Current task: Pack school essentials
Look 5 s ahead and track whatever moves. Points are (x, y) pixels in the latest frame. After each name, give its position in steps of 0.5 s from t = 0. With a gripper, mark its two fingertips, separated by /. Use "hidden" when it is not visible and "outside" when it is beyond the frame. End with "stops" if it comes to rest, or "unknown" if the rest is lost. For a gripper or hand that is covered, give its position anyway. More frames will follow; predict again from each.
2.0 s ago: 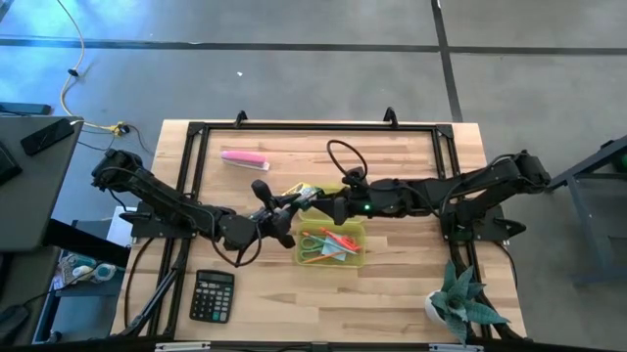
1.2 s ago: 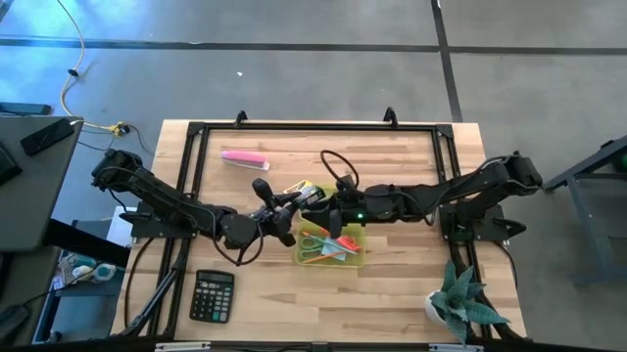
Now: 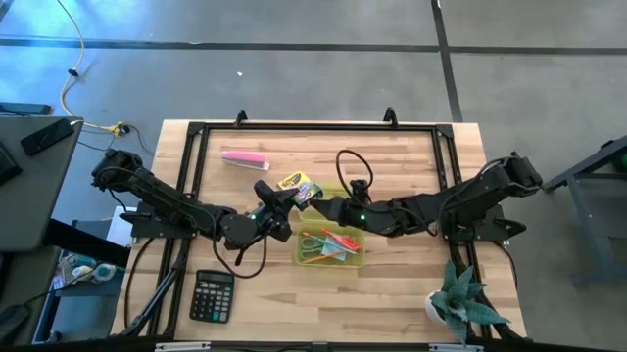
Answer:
yellow crayon box: (300, 190) (300, 189) (300, 189) (302, 191) (304, 192) (305, 193) (307, 193) (308, 191) (317, 183) (347, 176) (361, 198)
robot's left gripper: (299, 190)/(300, 193) (299, 190)/(300, 194) (300, 190)/(300, 194) (302, 192)/(303, 196) (304, 194)/(305, 198) (304, 195)/(305, 198) (304, 192)/(305, 202) (302, 190)/(304, 201) (295, 187)/(299, 199) (291, 184)/(299, 198) (305, 196)/(310, 213)
robot's right gripper: (310, 201)/(316, 203) (305, 205)/(311, 209) (305, 200)/(310, 203) (306, 193)/(311, 197) (307, 194)/(310, 196) (307, 194)/(310, 196) (307, 195)/(310, 196) (307, 195)/(309, 195) (317, 181)/(319, 181) (352, 177)/(354, 175) (372, 199)/(374, 197)

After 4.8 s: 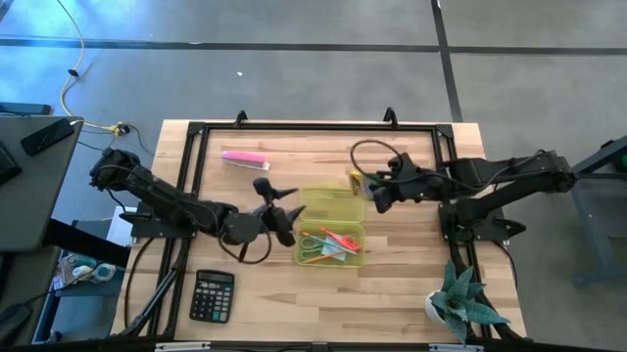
yellow crayon box: (366, 185) (353, 219) (342, 232) (337, 237) (333, 243) stops
robot's left gripper: (299, 189)/(305, 204) (309, 201)/(311, 218) (309, 199)/(312, 215) (309, 198)/(312, 214) (309, 198)/(312, 214) (309, 198)/(312, 214) (311, 202)/(312, 219) (308, 179)/(309, 195) (301, 164)/(303, 178) (291, 168)/(296, 178) (299, 156)/(304, 166)
robot's right gripper: (370, 187)/(373, 185) (357, 219)/(359, 218) (346, 231)/(347, 231) (330, 244)/(332, 243) (329, 245)/(332, 242) (333, 243)/(340, 239) (348, 231)/(355, 226) (354, 208)/(360, 201) (363, 184)/(369, 175) (365, 207)/(370, 199) (352, 231)/(356, 221)

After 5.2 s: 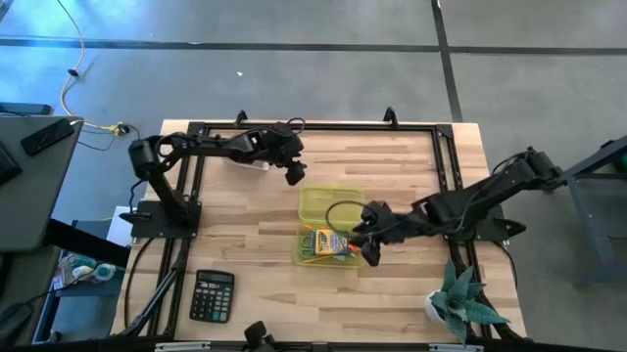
yellow crayon box: (332, 242) (332, 242) (334, 247) (337, 252) (340, 255) (345, 257) (349, 261) (351, 265) (354, 268) (358, 269) (360, 265)
translucent green pencil case: (331, 227) (331, 227) (333, 230) (336, 233) (338, 236) (342, 237) (345, 239) (347, 240) (350, 242) stops
teal scissors: (324, 244) (324, 244) (327, 248) (329, 252) (333, 256) (337, 257) (341, 261) (345, 262) (348, 263) (352, 263) (354, 259)
red pen: (341, 240) (341, 240) (343, 243) (345, 247) (348, 248) (352, 248) (357, 251) (360, 252) (363, 253) (366, 252) (367, 247)
orange pencil: (327, 255) (327, 255) (330, 259) (333, 263) (337, 266) (342, 268) (346, 271) (351, 273) (355, 274) (359, 273) hidden
light blue sticky notes: (335, 248) (335, 248) hidden hidden hidden hidden hidden hidden (360, 261) (364, 260) (365, 255)
robot's left gripper: (300, 157)/(305, 166) (299, 165)/(304, 174) (302, 172)/(306, 181) (306, 183)/(310, 193) (306, 190)/(309, 201) (305, 191)/(308, 202) (307, 195)/(310, 205) (311, 197)/(313, 208) (311, 198)/(312, 209) (312, 203)/(313, 214) (317, 201)/(317, 212)
robot's right gripper: (349, 241)/(353, 231) (353, 271)/(358, 261) (354, 286)/(361, 277) (343, 291)/(350, 284) (345, 283)/(353, 277) (348, 288)/(356, 282) (353, 290)/(362, 283) (357, 293)/(365, 286) (359, 296)/(368, 289) (363, 292)/(371, 286) (363, 287)/(372, 280)

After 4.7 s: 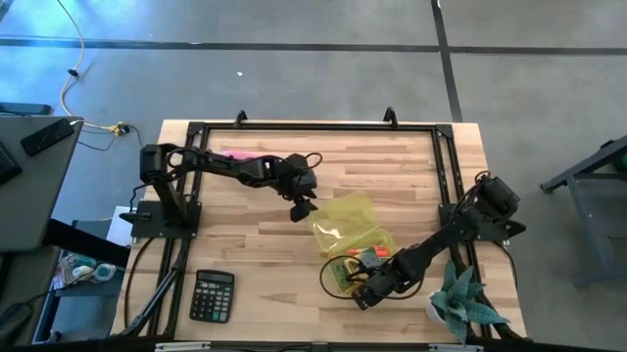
yellow crayon box: (361, 269) (359, 262) (356, 258) stops
translucent green pencil case: (353, 242) (352, 235) (351, 231) (351, 230) (351, 230) (352, 229) stops
teal scissors: (354, 263) (354, 255) (354, 249) stops
red pen: (367, 251) (367, 243) (364, 236) stops
orange pencil: (362, 273) hidden hidden hidden hidden hidden hidden (363, 257) stops
light blue sticky notes: (365, 260) (365, 251) (364, 245) (363, 243) (363, 243) (363, 243) (363, 243) (363, 243) (363, 243) hidden hidden
robot's left gripper: (315, 201)/(316, 211) (317, 205)/(317, 216) (316, 209)/(316, 221) (302, 218)/(303, 230) (301, 218)/(303, 230) (304, 218)/(308, 230) (306, 215)/(311, 226) (307, 215)/(312, 226) stops
robot's right gripper: (364, 293)/(372, 286) (365, 285)/(374, 278) (363, 280)/(372, 274) (366, 280)/(375, 274) (365, 273)/(375, 267) (367, 272)/(376, 266) (366, 275)/(375, 269) (393, 240)/(404, 233) (395, 238)/(402, 233) (394, 239)/(396, 237) (394, 238)/(395, 238)

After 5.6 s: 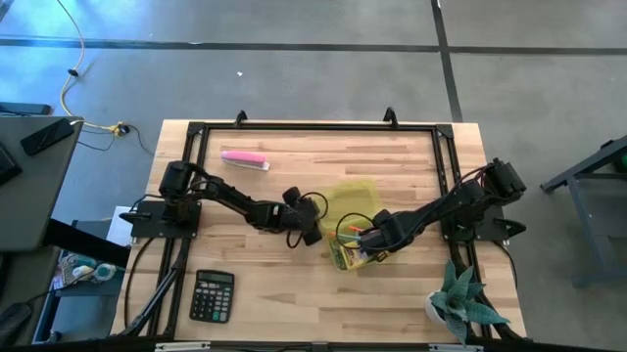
yellow crayon box: (358, 251) (359, 254) (362, 260) (364, 263) (365, 263) (366, 263) (367, 261) (368, 256) (368, 252) stops
translucent green pencil case: (356, 223) (357, 224) (360, 231) (362, 236) (363, 236) (364, 236) (365, 237) (364, 238) stops
robot's left gripper: (314, 204)/(320, 215) (318, 200)/(323, 212) (327, 204)/(330, 216) (330, 211)/(332, 224) (331, 211)/(332, 224) (330, 211)/(332, 224) (334, 213)/(335, 226) (342, 227)/(342, 239) (341, 227)/(340, 239) (341, 227)/(340, 239) (344, 239)/(340, 250)
robot's right gripper: (395, 239)/(395, 239) (397, 240)/(397, 240) (397, 239)/(397, 239) (394, 240)/(399, 237) (403, 234)/(409, 230) (389, 267)/(394, 263) (387, 272)/(392, 268) (381, 261)/(387, 257) (383, 262)/(387, 259) (389, 273)/(392, 269) (395, 272)/(399, 269)

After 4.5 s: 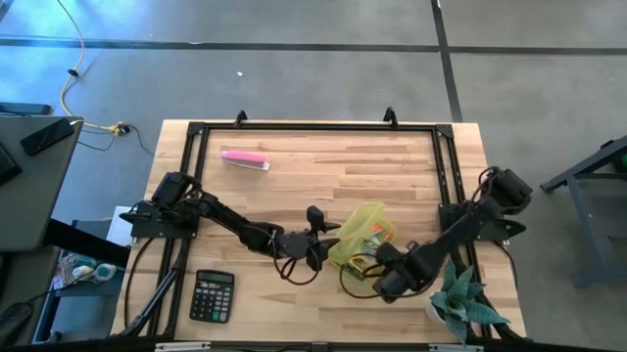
yellow crayon box: (367, 252) (366, 251) (366, 251) (367, 252) (367, 252) (366, 252) (364, 249) (362, 248) (359, 247) stops
red pen: (375, 232) (371, 231) (370, 231) (370, 231) (370, 231) hidden hidden hidden hidden hidden (362, 226)
robot's left gripper: (341, 227)/(340, 239) (344, 239)/(340, 250) (349, 244)/(345, 256) (352, 242)/(346, 254) (350, 236)/(345, 249) (350, 234)/(345, 247) (346, 231)/(342, 244) (342, 228)/(339, 241) (337, 222)/(334, 235) (322, 253)/(317, 266) (319, 261)/(314, 274)
robot's right gripper: (389, 273)/(392, 269) (395, 272)/(399, 269) (391, 259)/(396, 257) (388, 255)/(393, 254) (398, 249)/(403, 248) (365, 233)/(370, 230) (370, 241)/(375, 239) (368, 246)/(373, 243) (377, 228)/(382, 226) (390, 210)/(395, 207) (386, 207)/(391, 204)

